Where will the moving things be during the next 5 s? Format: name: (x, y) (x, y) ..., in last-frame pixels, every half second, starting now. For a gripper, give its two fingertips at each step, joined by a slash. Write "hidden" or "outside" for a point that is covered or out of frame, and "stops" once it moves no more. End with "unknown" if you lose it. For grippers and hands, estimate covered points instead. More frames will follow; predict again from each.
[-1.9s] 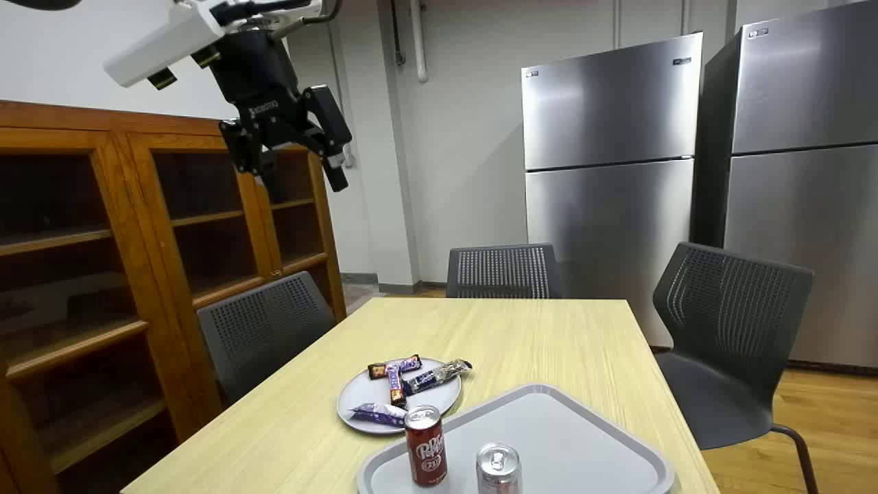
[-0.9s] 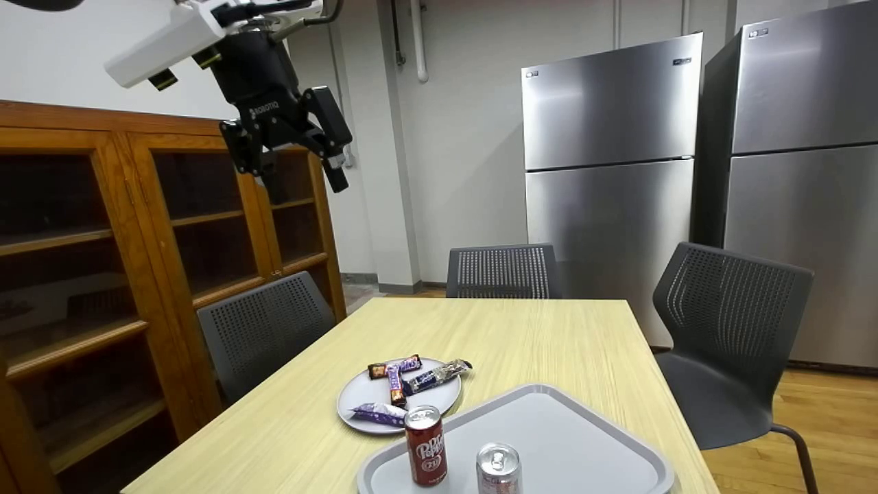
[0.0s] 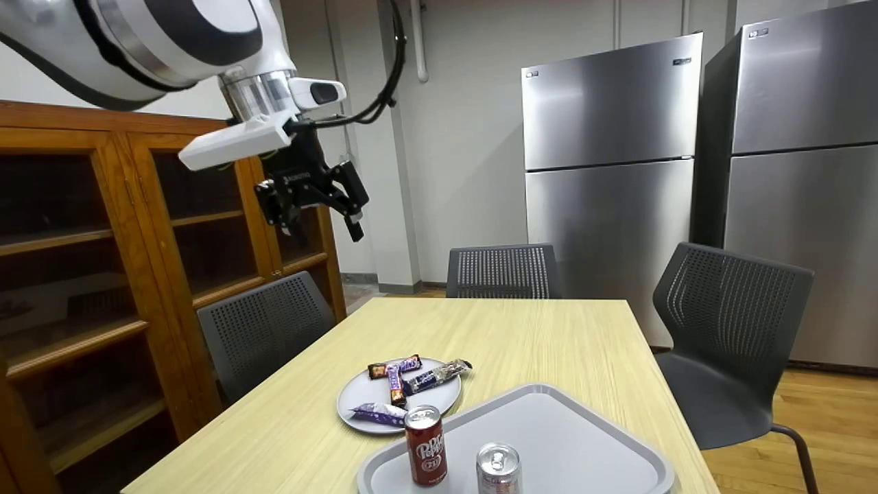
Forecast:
gripper: (359, 238)/(308, 248) (380, 272)/(333, 279) (392, 288)/(346, 295) (391, 288)/(345, 295) (390, 320)/(343, 326) (398, 339)/(353, 349) (406, 349)/(364, 358) (410, 356)/(371, 366) (412, 365)/(375, 375) (413, 370)/(375, 380) (413, 372)/(376, 382)

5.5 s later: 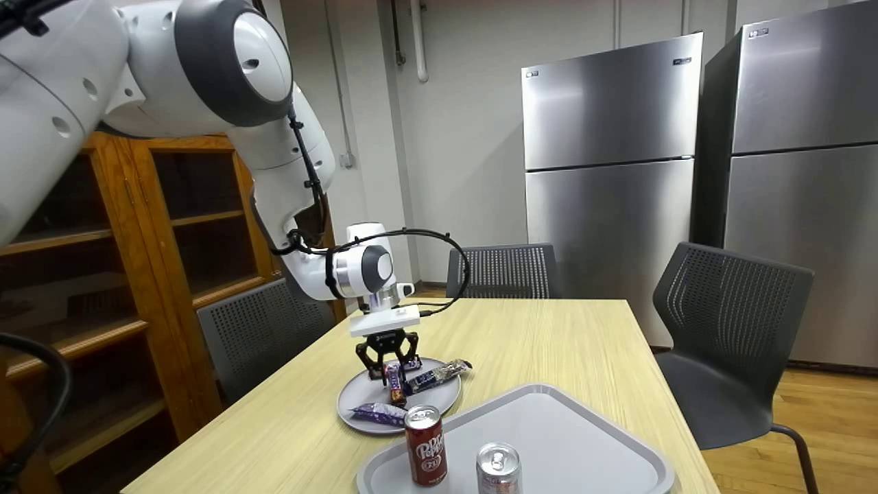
brown Snickers bar: (395, 383) (398, 382) (399, 366) (374, 366) (344, 366) (299, 376) (264, 384) (255, 401) (255, 416) (257, 424) (257, 424)
gripper: (405, 378)/(387, 383) (400, 379)/(393, 381) (401, 361)/(394, 363) (389, 351)/(382, 353) (350, 362)/(343, 364) (303, 371)/(295, 373) (270, 378)/(262, 380) (258, 395)/(250, 397) (260, 407)/(251, 410) (276, 394)/(242, 403) (307, 359)/(264, 370)

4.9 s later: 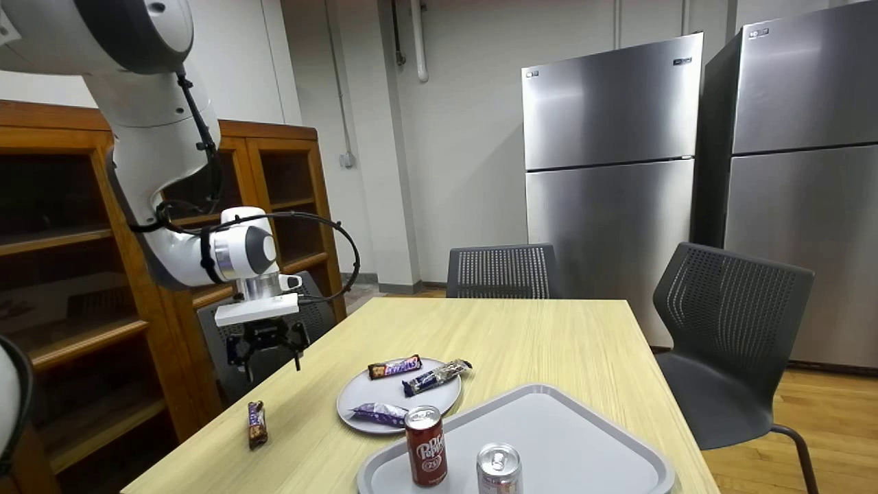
gripper: (298, 367)/(255, 379) (339, 344)/(298, 353) (383, 339)/(346, 344) (412, 342)/(378, 341) (417, 345)/(385, 342) (418, 347)/(385, 344) (429, 357)/(398, 351) (441, 367)/(412, 360) (446, 374)/(417, 366) (451, 378)/(423, 370) (447, 382)/(429, 377)

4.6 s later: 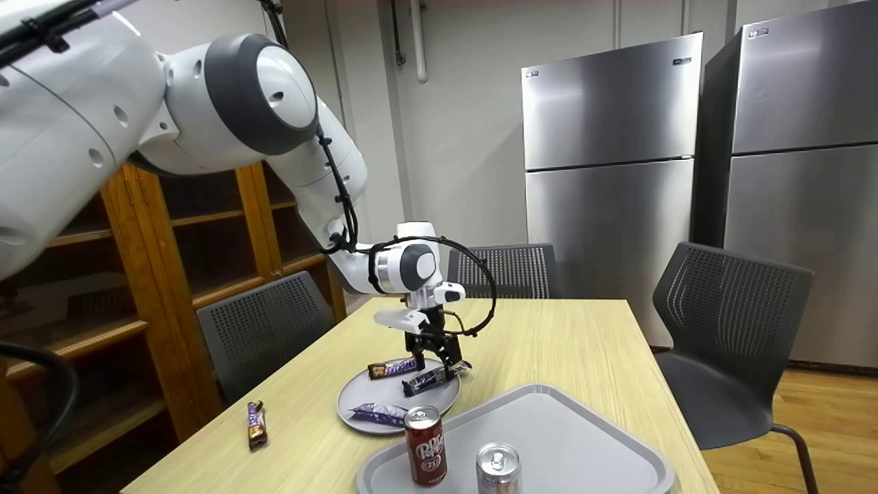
dark blue and silver snack bar: (436, 377) (435, 377) (434, 376) (429, 363) (406, 354) (363, 361) (328, 370) (308, 379) (300, 390) (302, 402) (302, 402)
gripper: (451, 379)/(423, 370) (445, 382)/(431, 378) (444, 380)/(436, 378) (440, 367)/(432, 365) (417, 359)/(408, 358) (375, 362)/(366, 362) (338, 371)/(329, 371) (316, 382)/(307, 383) (311, 388)/(301, 389) (319, 382)/(292, 384) (331, 361)/(297, 365)

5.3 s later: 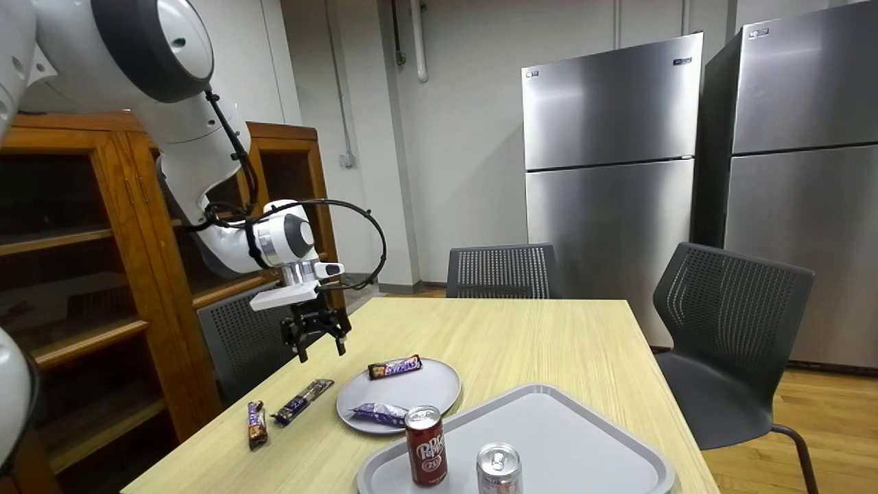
gripper: (343, 353)/(307, 360) (366, 350)/(328, 359) (395, 346)/(357, 354) (407, 344)/(369, 353) (408, 345)/(369, 353) (403, 351)/(366, 355) (394, 355)/(363, 350) (401, 359)/(376, 350) (407, 370)/(385, 360) stops

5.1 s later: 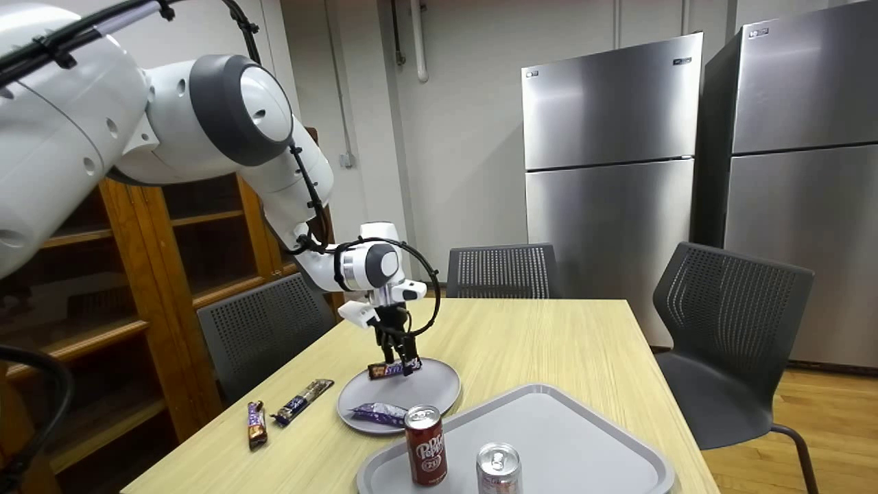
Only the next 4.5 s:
brown Snickers bar: (394, 366) (396, 369) (397, 367) (397, 364) (372, 356) (334, 352) (315, 382) (302, 406) (292, 421) (283, 427)
gripper: (410, 373)/(391, 363) (404, 373)/(396, 368) (403, 366)/(399, 364) (402, 363)/(399, 362) (386, 350)/(383, 349) (343, 347)/(340, 346) (320, 377)/(316, 377) (312, 403)/(307, 403) (301, 418)/(296, 418) (292, 423)/(287, 423)

